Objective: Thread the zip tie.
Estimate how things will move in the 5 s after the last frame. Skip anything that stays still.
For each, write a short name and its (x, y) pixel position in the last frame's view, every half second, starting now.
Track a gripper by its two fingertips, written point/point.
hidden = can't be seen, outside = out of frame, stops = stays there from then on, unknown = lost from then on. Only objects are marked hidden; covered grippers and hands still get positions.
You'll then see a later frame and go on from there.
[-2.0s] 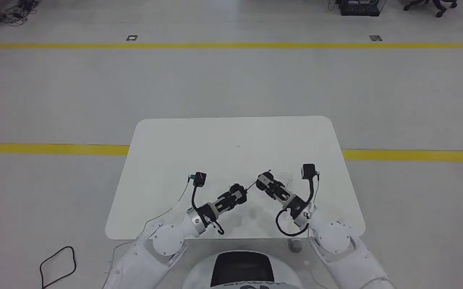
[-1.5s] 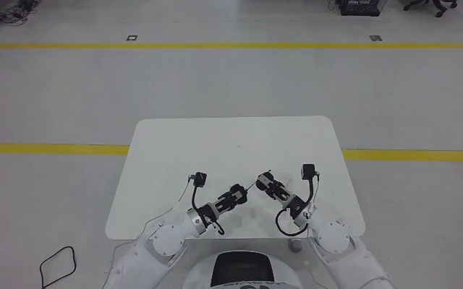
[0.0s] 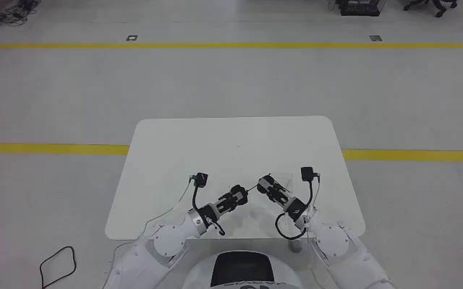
black zip tie: (258, 184) (258, 185) (258, 186) (258, 187) (258, 188) (257, 189) (250, 188) (246, 188) (246, 189) (249, 190) (255, 191)
robot's right gripper: (259, 179)/(259, 179) (257, 181)/(257, 181) (258, 181)/(259, 181) (257, 183)/(257, 183) (254, 186)/(254, 186) (253, 188)/(253, 188) (266, 185)/(271, 187) (272, 184)/(273, 190) (281, 194)/(271, 206) (279, 196)/(268, 211) (281, 185)/(262, 208)

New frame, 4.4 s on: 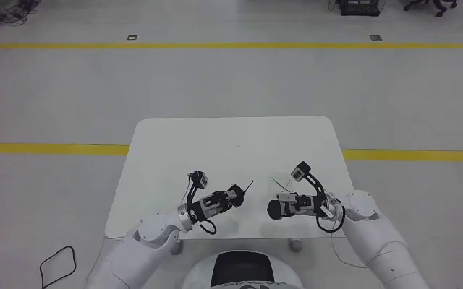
black zip tie: (247, 189) (255, 192) (255, 187) (254, 185) (255, 186) (256, 187) (257, 187) (257, 188) (259, 190) (260, 192) (259, 194)
robot's left gripper: (242, 191)/(242, 191) (249, 192)/(249, 191) (249, 190)/(249, 190) (251, 189)/(251, 188) (252, 190)/(252, 189) (254, 191)/(254, 191) stops
robot's right gripper: (279, 196)/(268, 211) (281, 185)/(262, 208) (283, 182)/(259, 207) (283, 183)/(254, 209) (270, 188)/(253, 205) (264, 194)/(256, 202) (261, 197)/(260, 198) (264, 194)/(258, 199) (260, 197)/(259, 198) stops

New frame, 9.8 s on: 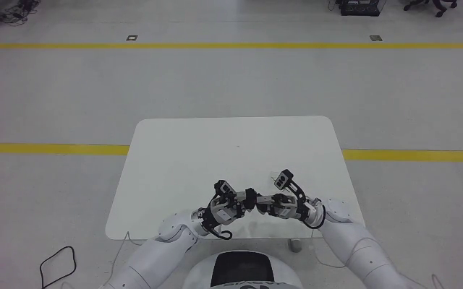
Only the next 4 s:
black zip tie: (256, 200) (256, 201) (255, 203) (256, 204) (249, 200) (242, 196) (240, 193) stops
robot's left gripper: (256, 193)/(255, 193) (256, 193)/(255, 193) (256, 193)/(255, 193) (256, 193)/(255, 193) (251, 188)/(251, 188) (245, 188)/(245, 187) (243, 181)/(243, 181) stops
robot's right gripper: (254, 200)/(254, 201) (254, 201)/(254, 201) (256, 196)/(256, 197) (268, 182)/(256, 202) (286, 175)/(270, 194) (291, 176)/(275, 193) stops

